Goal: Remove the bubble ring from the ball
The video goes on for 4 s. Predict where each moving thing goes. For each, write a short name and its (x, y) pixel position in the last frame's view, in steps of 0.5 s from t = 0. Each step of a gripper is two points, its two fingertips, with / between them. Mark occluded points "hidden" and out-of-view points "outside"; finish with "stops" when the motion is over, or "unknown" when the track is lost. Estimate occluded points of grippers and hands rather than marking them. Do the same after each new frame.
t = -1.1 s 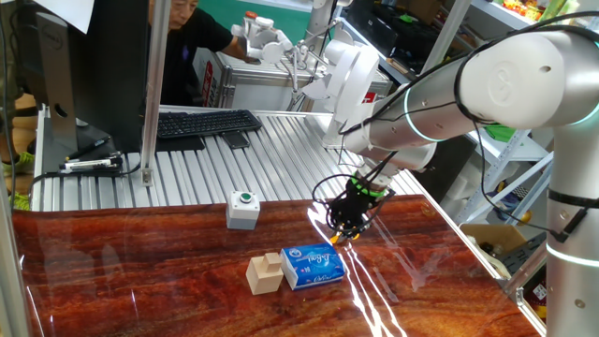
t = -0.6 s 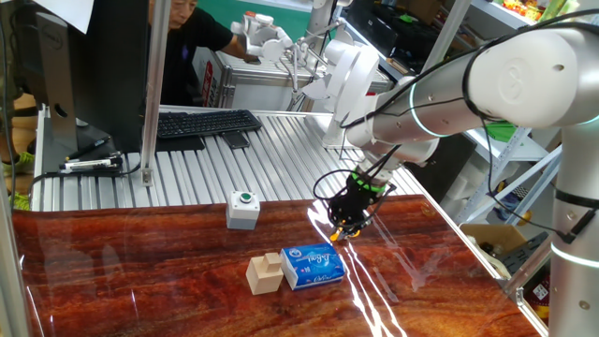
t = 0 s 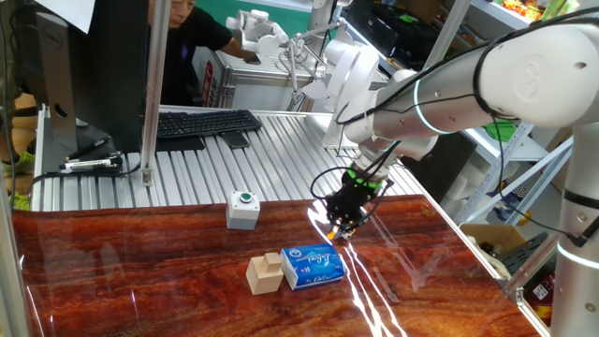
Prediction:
orange bubble ring: (340, 227) (333, 226) (328, 225) (312, 226) (302, 227) (300, 228) (298, 232) stops
gripper: (331, 234)/(334, 237) (326, 233)/(330, 236) (320, 235)/(324, 237) (311, 238)/(315, 239) (304, 241)/(309, 240) (303, 239)/(307, 238) (303, 239)/(308, 239) (302, 239)/(309, 238) (301, 237)/(314, 236)

